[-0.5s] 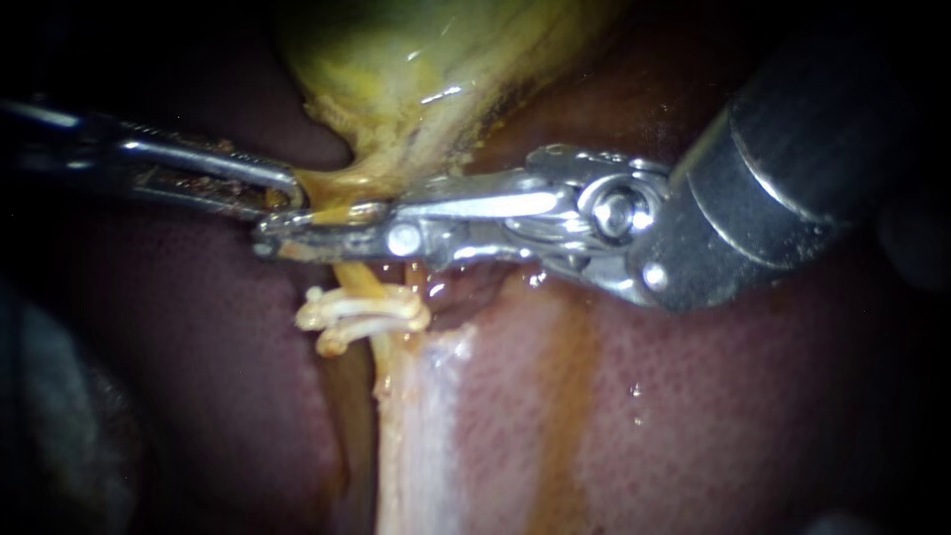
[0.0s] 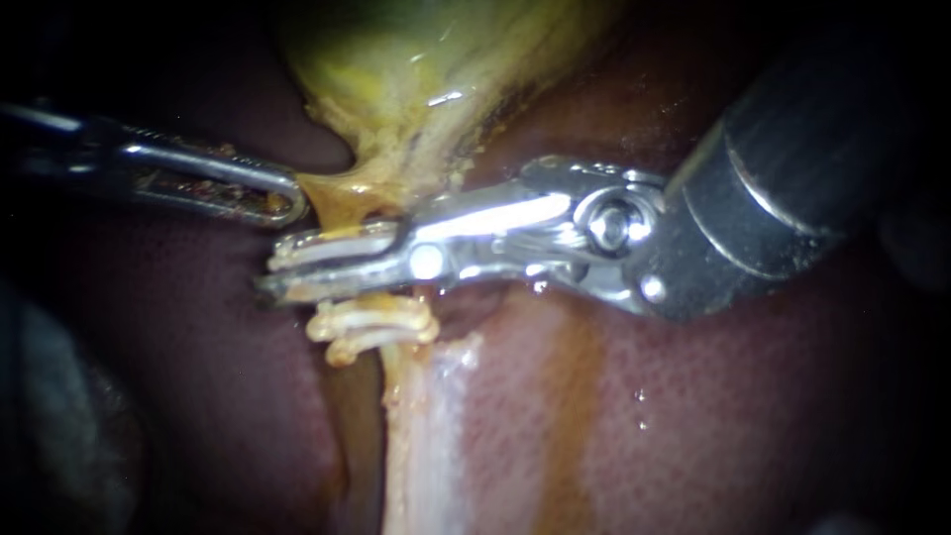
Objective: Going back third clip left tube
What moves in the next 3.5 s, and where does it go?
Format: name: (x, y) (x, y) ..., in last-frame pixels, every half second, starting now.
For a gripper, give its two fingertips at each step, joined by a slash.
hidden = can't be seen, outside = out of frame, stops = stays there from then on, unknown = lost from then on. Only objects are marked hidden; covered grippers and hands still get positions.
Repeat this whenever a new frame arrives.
white surgical clip: (331, 245) (340, 240) (349, 234) (344, 246) (342, 250) (342, 250) (361, 262) (387, 278)
white surgical clip: (370, 317) (373, 313) (377, 310) (373, 316) (371, 319) (371, 320) (383, 330) (398, 347)
white surgical clip: (380, 339) (383, 337) (386, 335) (383, 342) (382, 343) (382, 343) (394, 354) (406, 371)
yellowish duct tube: (371, 294) (375, 289) (378, 283) (371, 286) (369, 287) (369, 287) (384, 295) (402, 310)
left gripper: (306, 204)/(300, 211) (305, 200)/(299, 207) (303, 195)/(297, 203) (301, 195)/(295, 202) (300, 195)/(294, 202) (300, 196)/(294, 203) (325, 202)/(319, 211) (357, 217)/(352, 226)
right gripper: (260, 279)/(259, 296) (300, 244)/(286, 284) (340, 209)/(313, 273) (401, 214)/(389, 303) (484, 238)/(488, 338) (558, 240)/(562, 344) (586, 242)/(591, 343) (590, 243)/(594, 346)

